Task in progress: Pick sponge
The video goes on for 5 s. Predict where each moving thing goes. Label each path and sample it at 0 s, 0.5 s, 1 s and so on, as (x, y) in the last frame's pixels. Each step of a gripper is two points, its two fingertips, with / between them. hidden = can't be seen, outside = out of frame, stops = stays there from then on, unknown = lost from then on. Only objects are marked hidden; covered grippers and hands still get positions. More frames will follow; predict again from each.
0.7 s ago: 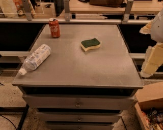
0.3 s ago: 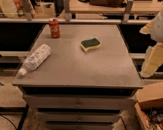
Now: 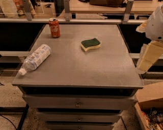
green and yellow sponge: (91, 45) (91, 45) (91, 45) (91, 45) (91, 45) (91, 45) (91, 45) (90, 45) (87, 46) (88, 45) (87, 40)
robot gripper: (140, 72)/(138, 30) (127, 64)/(128, 28) (113, 58)/(116, 27) (102, 56)/(107, 30) (93, 55)/(99, 34) (90, 54)/(96, 36) (87, 54)/(93, 39) (85, 54)/(91, 41) (85, 52)/(88, 43) (85, 50)/(88, 42) (84, 46)/(87, 37)

